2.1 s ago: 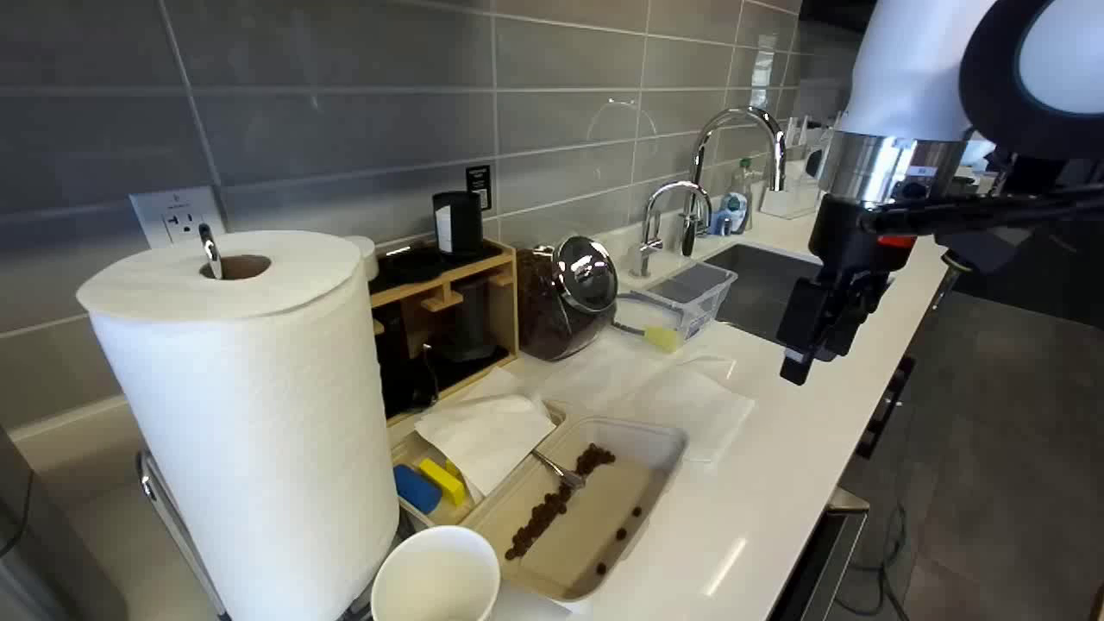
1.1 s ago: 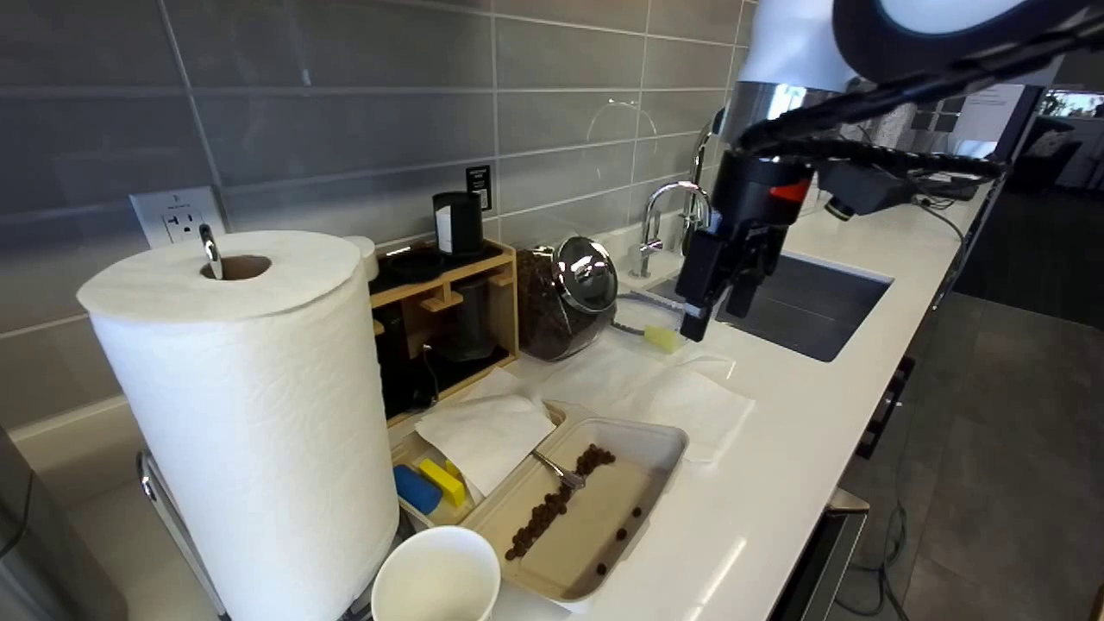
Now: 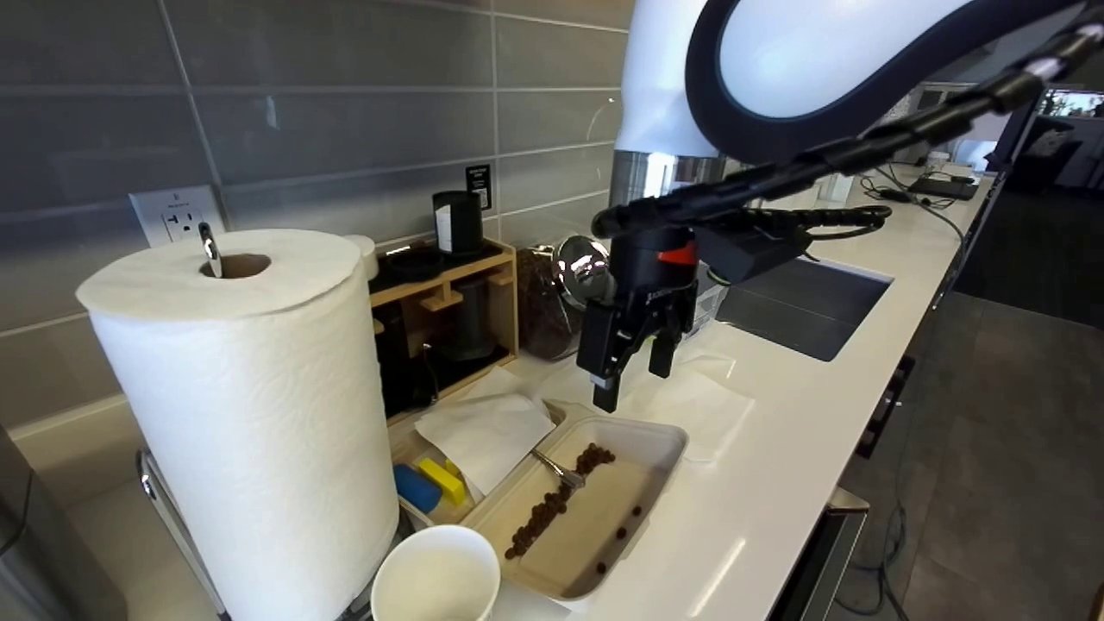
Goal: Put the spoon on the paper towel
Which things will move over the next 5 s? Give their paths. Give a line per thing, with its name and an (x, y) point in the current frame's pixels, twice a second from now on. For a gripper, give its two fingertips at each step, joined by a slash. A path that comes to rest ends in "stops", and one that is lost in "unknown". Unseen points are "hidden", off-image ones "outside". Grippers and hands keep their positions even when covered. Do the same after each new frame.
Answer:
metal spoon: (533, 454) (533, 454) (533, 454) (533, 454) (533, 454) (533, 454) (533, 454) (532, 452) (532, 448) (540, 453) (555, 468)
gripper: (657, 375)/(608, 407) (619, 414)/(569, 452) (616, 429)/(567, 469) (592, 425)/(542, 465) (574, 453)/(535, 485) (572, 462)/(548, 483) (565, 469)/(556, 478) (563, 463)/(553, 472) (577, 460)/(568, 469) (585, 460)/(577, 470) (603, 475)/(596, 486)

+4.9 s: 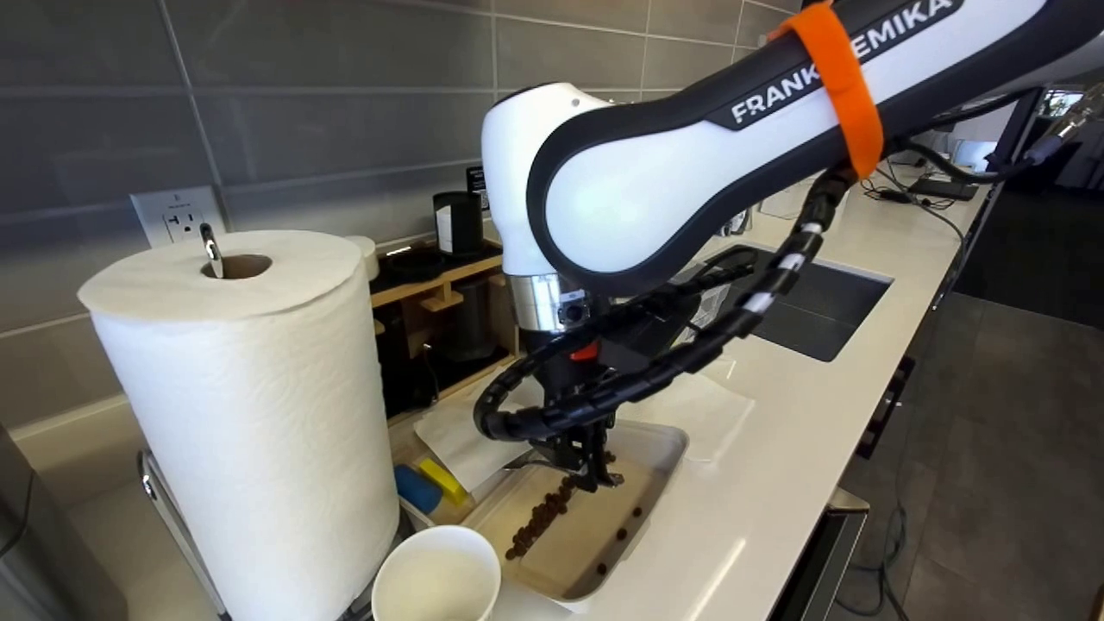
metal spoon: (552, 466) (568, 477) (594, 467) (640, 450) (650, 437) (659, 419) (668, 401) (668, 388) stops
gripper: (598, 473)/(590, 484) (626, 484)/(620, 495) (643, 471)/(636, 482) (698, 454)/(689, 462) (699, 452)/(689, 461) (702, 412)/(693, 420) (704, 410)/(695, 416) (705, 400)/(697, 407) (695, 393)/(689, 401) (695, 400)/(689, 409) (710, 388)/(686, 414)

